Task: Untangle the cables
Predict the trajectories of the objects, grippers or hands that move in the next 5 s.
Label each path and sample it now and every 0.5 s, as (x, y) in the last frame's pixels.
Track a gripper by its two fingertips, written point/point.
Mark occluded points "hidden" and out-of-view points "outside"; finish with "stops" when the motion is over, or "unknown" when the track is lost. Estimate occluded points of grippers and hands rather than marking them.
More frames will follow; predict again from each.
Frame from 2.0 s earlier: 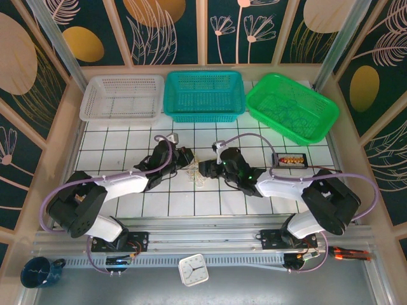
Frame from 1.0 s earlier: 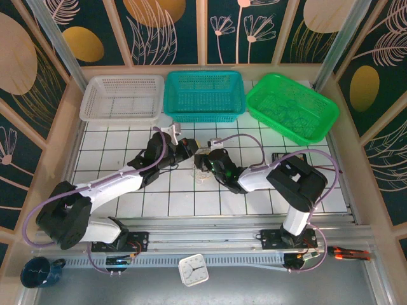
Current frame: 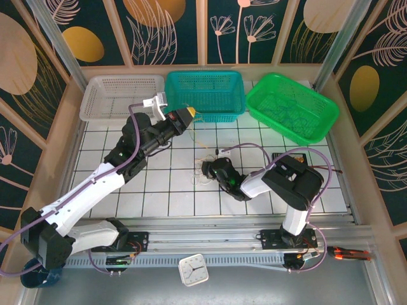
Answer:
thin yellow cable: (197, 129) (198, 133) (198, 133) (198, 132) (198, 132) (199, 131) (197, 123) (193, 113) (176, 91) (135, 74) (134, 81)
thin yellow cable: (204, 152) (204, 152) (205, 152) (205, 151) (204, 150) (204, 146) (205, 143) (205, 141) (211, 140) (235, 142) (232, 139)
robot's left gripper: (193, 110)/(193, 110) (193, 117)/(193, 117) (193, 117)/(193, 117) (193, 116)/(193, 116) (193, 115)/(193, 115) (193, 118)/(193, 118) (194, 107)/(194, 107) (188, 99)/(188, 99) (150, 65)/(150, 65) (128, 55)/(128, 55) (127, 56)/(127, 56)
robot's right gripper: (206, 163)/(214, 163) (203, 155)/(212, 154) (205, 158)/(215, 155) (206, 153)/(214, 150) (201, 152)/(208, 149) (205, 149)/(205, 149) (207, 155)/(207, 155) (209, 158)/(209, 158) (219, 155)/(219, 155) (227, 153)/(227, 153) (229, 151)/(230, 151)

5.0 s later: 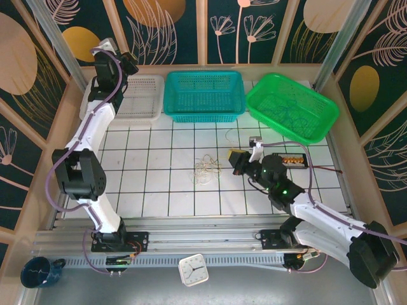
thin yellow cable: (134, 81) (132, 92) (131, 103) (130, 107) (129, 108) stops
thin yellow cable: (232, 139) (230, 141) (229, 142) (220, 143) (209, 145) (198, 146) (195, 148) (195, 148) (188, 126) (181, 105) (156, 83)
robot's left gripper: (127, 55)/(127, 55) (119, 71)/(128, 66) (118, 80)/(136, 70) (155, 108)/(167, 99) (184, 129)/(194, 122) (190, 138)/(199, 133) (193, 140)/(199, 137) (197, 139)/(197, 139) (196, 129)/(196, 129) (179, 96)/(179, 96) (145, 66)/(145, 66)
robot's right gripper: (229, 151)/(230, 151) (230, 152)/(230, 152) (226, 155)/(227, 154) (221, 157)/(221, 157) (208, 161)/(208, 161) (199, 161)/(200, 161) (198, 162)/(198, 162) (197, 163)/(198, 163) (199, 165)/(201, 164) (203, 168)/(207, 165) (209, 165)/(216, 162)

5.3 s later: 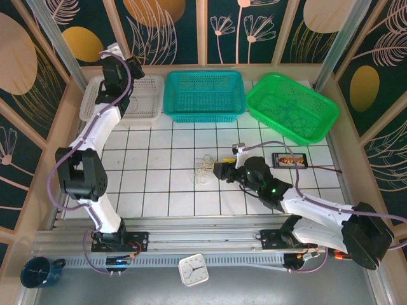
thin yellow cable: (139, 70) (130, 92) (124, 105) stops
robot's left gripper: (133, 59)/(133, 59) (117, 72)/(124, 68) (111, 75)/(129, 64) (140, 86)/(156, 76) (172, 153)/(188, 147) (171, 149)/(186, 143) (171, 149)/(186, 143) (166, 147)/(182, 140) (166, 147)/(182, 140) (172, 147)/(187, 140) (175, 147)/(190, 142)
robot's right gripper: (214, 163)/(223, 161) (220, 162)/(230, 160) (221, 164)/(230, 163) (224, 166)/(233, 167) (220, 167)/(229, 168) (218, 166)/(226, 166) (212, 163)/(219, 164) (213, 170)/(218, 169) (208, 165)/(212, 164) (214, 158)/(222, 158) (217, 164)/(222, 164)

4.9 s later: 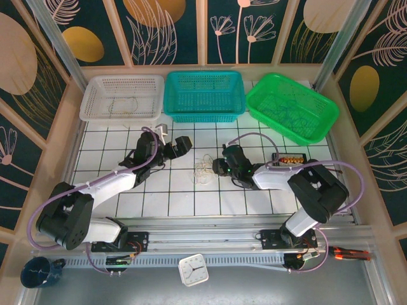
thin yellow cable: (205, 168) (205, 168) (199, 170) (192, 172) (192, 173) (192, 174) (193, 173) (196, 170) (199, 167) (201, 164) (203, 162)
tangle of white and yellow cables: (206, 170) (206, 170) (199, 173) (193, 175) (192, 177) (192, 179) (192, 179) (194, 177) (196, 176) (198, 174) (199, 173)
robot's left gripper: (175, 147)/(190, 141) (176, 148)/(191, 142) (176, 148)/(191, 143) (178, 149)/(193, 143) (179, 150)/(193, 146) (186, 154)/(194, 154) (187, 162)/(194, 164) (189, 164)/(195, 165) (197, 165)/(197, 165) (203, 149)/(203, 149) (201, 150)/(201, 150)
robot's right gripper: (216, 164)/(223, 164) (220, 163)/(220, 163) (212, 154)/(212, 154) (201, 163)/(201, 163) (201, 167)/(204, 166) (209, 161)/(214, 161) (214, 161)/(221, 161) (214, 161)/(221, 162) (213, 161)/(219, 161) (211, 161)/(218, 162) (220, 151)/(227, 152)

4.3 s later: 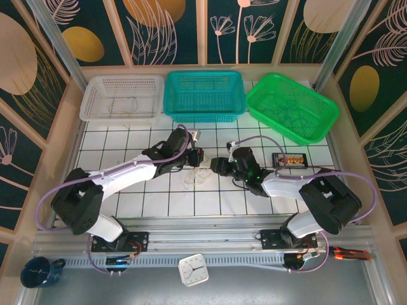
thin yellow cable: (200, 165) (202, 163) (204, 160) (204, 158) (201, 152) (199, 150) (199, 153) (199, 152) (200, 146) stops
robot's left gripper: (202, 155)/(202, 155) (201, 151)/(201, 151) (202, 148)/(202, 148) (201, 147)/(201, 147) (199, 144)/(199, 144) (194, 144)/(194, 144) (194, 146)/(194, 146) (194, 145)/(194, 145) (194, 150)/(194, 150) (185, 148)/(199, 152) (183, 139)/(201, 150)
robot's right gripper: (212, 162)/(218, 162) (217, 156)/(224, 157) (218, 151)/(225, 153) (213, 159)/(220, 161) (215, 159)/(220, 161) (218, 154)/(224, 157) (215, 146)/(222, 148) (204, 143)/(212, 145) (213, 139)/(213, 139) (210, 130)/(210, 130) (210, 136)/(210, 136)

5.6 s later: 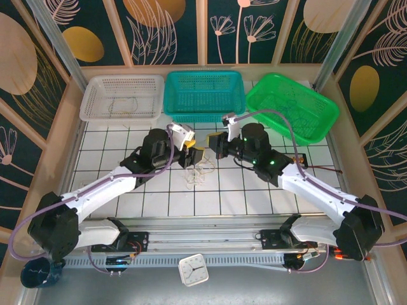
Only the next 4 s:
thin yellow cable: (198, 145) (185, 137) (165, 120) (144, 102) (135, 96) (134, 98) stops
robot's left gripper: (195, 142)/(204, 149) (185, 130)/(186, 130) (134, 81)/(134, 81) (117, 80)/(129, 75) (122, 87)/(140, 79) (145, 120)/(158, 111) (148, 138)/(159, 128) (151, 143)/(161, 134) (154, 147)/(162, 136)
robot's right gripper: (207, 137)/(207, 137) (207, 138)/(216, 136) (210, 149)/(219, 149) (212, 152)/(221, 152) (197, 164)/(206, 162) (192, 168)/(201, 165) (193, 167)/(194, 167) (188, 171)/(195, 167) (192, 171)/(192, 171)

